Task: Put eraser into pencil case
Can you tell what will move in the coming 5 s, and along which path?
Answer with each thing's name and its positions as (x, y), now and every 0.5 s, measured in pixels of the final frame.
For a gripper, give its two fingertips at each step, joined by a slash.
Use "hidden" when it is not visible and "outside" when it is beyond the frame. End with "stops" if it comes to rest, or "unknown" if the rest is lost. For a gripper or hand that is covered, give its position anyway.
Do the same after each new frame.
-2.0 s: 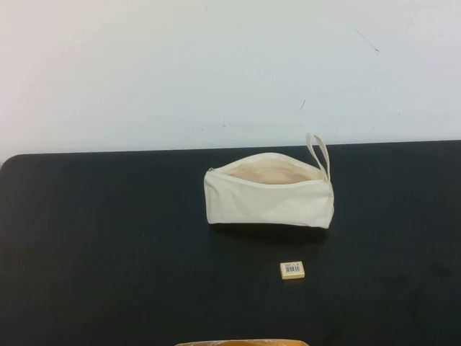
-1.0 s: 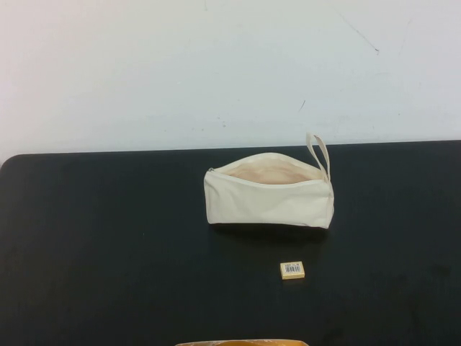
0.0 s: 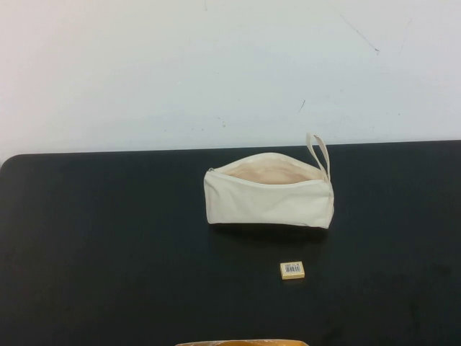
small yellow eraser with barcode: (292, 270) (292, 270) (292, 270) (292, 270) (292, 270) (292, 270) (292, 270) (292, 270) (291, 271) (287, 273) (263, 254)
robot's right gripper: outside outside outside outside (340, 255)/(340, 255) (311, 258)/(312, 257) (313, 280)/(318, 249) (303, 284)/(304, 252) (291, 290)/(291, 259) (288, 283)/(289, 268) (261, 271)/(262, 259)

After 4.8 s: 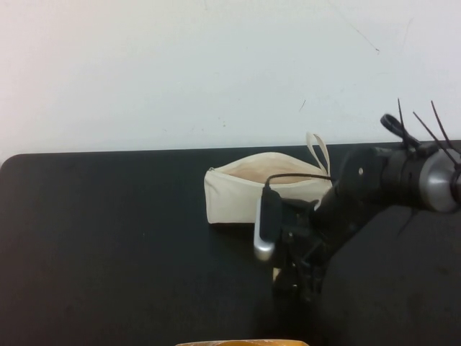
small yellow eraser with barcode: (284, 275) (233, 222) (247, 152) (259, 126) (264, 151) hidden hidden hidden hidden hidden hidden
robot's right gripper: (281, 283)/(281, 271) (229, 229)/(230, 217) (230, 123)/(231, 109) (256, 132)/(259, 120) (262, 162)/(267, 152) (256, 167)/(270, 144) (313, 50)/(314, 49) outside outside outside outside

